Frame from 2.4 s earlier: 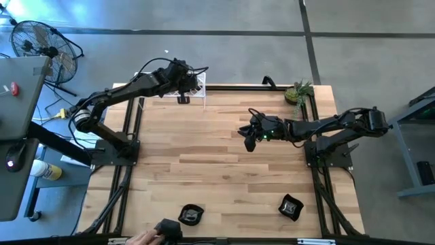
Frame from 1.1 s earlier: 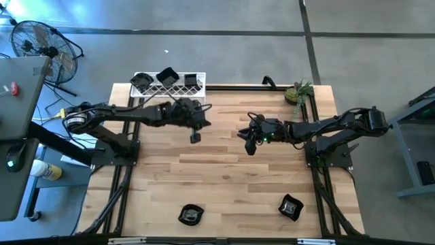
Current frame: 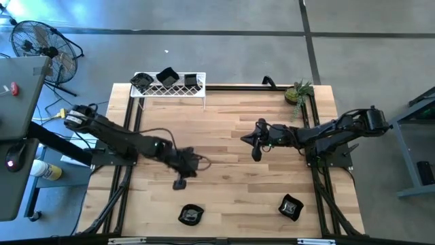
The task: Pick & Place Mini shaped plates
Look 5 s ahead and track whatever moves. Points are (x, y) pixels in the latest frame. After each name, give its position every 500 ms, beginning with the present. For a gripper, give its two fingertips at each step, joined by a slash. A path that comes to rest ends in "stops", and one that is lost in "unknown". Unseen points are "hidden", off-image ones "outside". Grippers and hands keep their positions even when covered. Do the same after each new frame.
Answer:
small black square plate: (191, 214) (191, 214) (191, 214) (191, 215) (189, 202) (181, 166) (173, 142) (168, 139) stops
robot's left gripper: (197, 175)/(197, 177) (192, 197)/(192, 203) (190, 202)/(190, 207) (191, 204)/(190, 206) (190, 201)/(190, 201) (183, 152)/(183, 152) (175, 134)/(175, 134) (171, 131)/(171, 132) (177, 127)/(176, 128) (177, 140)/(177, 140) (177, 142)/(177, 142)

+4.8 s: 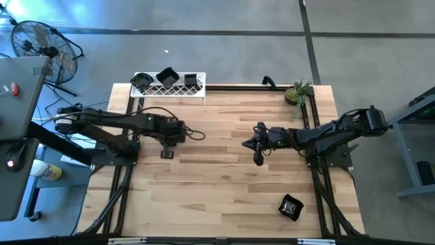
small black square plate: (169, 139) (169, 139) (169, 139) (170, 135) (172, 132) (171, 122) hidden hidden hidden hidden hidden
robot's left gripper: (177, 141)/(177, 141) (176, 144)/(176, 147) (172, 145)/(171, 150) (168, 148)/(168, 148) (177, 143)/(177, 143) (176, 121)/(176, 121) (152, 90)/(152, 90) (146, 85)/(146, 85) stops

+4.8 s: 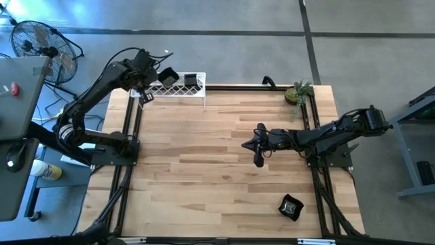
robot's left gripper: (143, 84)/(143, 84) (143, 87)/(143, 87) (142, 84)/(144, 88) (159, 88)/(160, 89) (195, 107)/(195, 107) (205, 130)/(205, 130) (208, 132)/(208, 132) stops
robot's right gripper: (241, 146)/(241, 146) (241, 146)/(241, 146) (241, 146)/(241, 146) (241, 146)/(241, 146) (242, 146)/(242, 146) (265, 170)/(265, 169) (288, 194)/(288, 190) (288, 196)/(289, 193) (287, 197)/(287, 194) (288, 198)/(288, 195) (289, 200)/(289, 199)

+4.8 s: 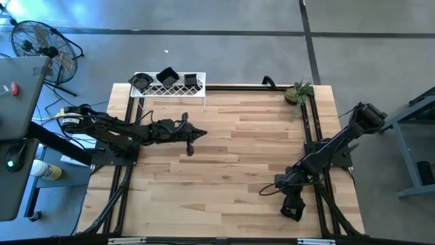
small black square plate: (292, 208) (283, 210) (245, 167) (212, 141) (199, 135) (197, 136) stops
robot's left gripper: (207, 133)/(207, 133) (207, 133)/(207, 133) (202, 128)/(202, 128) (185, 113)/(185, 113) (181, 112)/(181, 112) (182, 117)/(182, 117) (185, 122)/(185, 122) (188, 131)/(188, 131) (195, 143)/(196, 148) stops
robot's right gripper: (289, 199)/(289, 198) (280, 199)/(280, 199) (245, 159)/(246, 159) (212, 128)/(212, 128) (200, 128)/(200, 128) (196, 127)/(197, 124) (203, 138)/(203, 137) (228, 134)/(228, 134) (238, 129)/(239, 129) stops

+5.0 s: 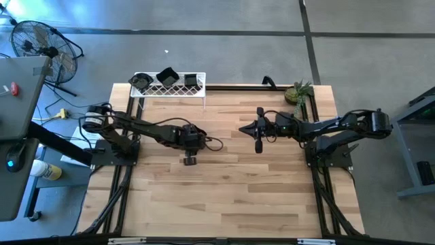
small black square plate: (195, 135) (198, 135) (202, 133) (179, 97) (167, 75) stops
robot's left gripper: (197, 143)/(198, 149) (198, 146)/(198, 147) (199, 142)/(199, 142) (177, 110)/(177, 110) (167, 83)/(167, 83) (164, 80)/(164, 80) (166, 80)/(166, 81) (168, 82)/(169, 85) (181, 97)/(182, 98) (192, 108)/(192, 109) (191, 113)/(191, 113)
robot's right gripper: (239, 129)/(239, 129) (239, 130)/(239, 129) (239, 129)/(239, 129) (239, 130)/(239, 130) (239, 130)/(239, 130) (239, 130)/(239, 130) (239, 130)/(239, 130) (239, 130)/(239, 130) (240, 129)/(240, 129) (254, 120)/(254, 120) (267, 123)/(267, 123)

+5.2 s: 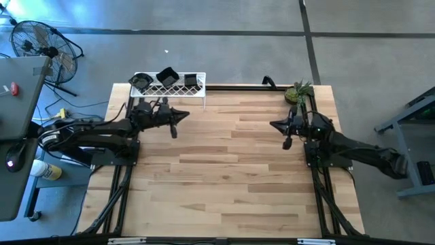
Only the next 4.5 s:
robot's left gripper: (190, 113)/(190, 113) (186, 113)/(186, 113) (179, 117)/(179, 117) (173, 119)/(173, 119) (170, 116)/(170, 116) stops
robot's right gripper: (270, 123)/(270, 123) (278, 114)/(278, 114) (277, 118)/(277, 118) (277, 119)/(277, 119) (278, 115)/(278, 115) stops

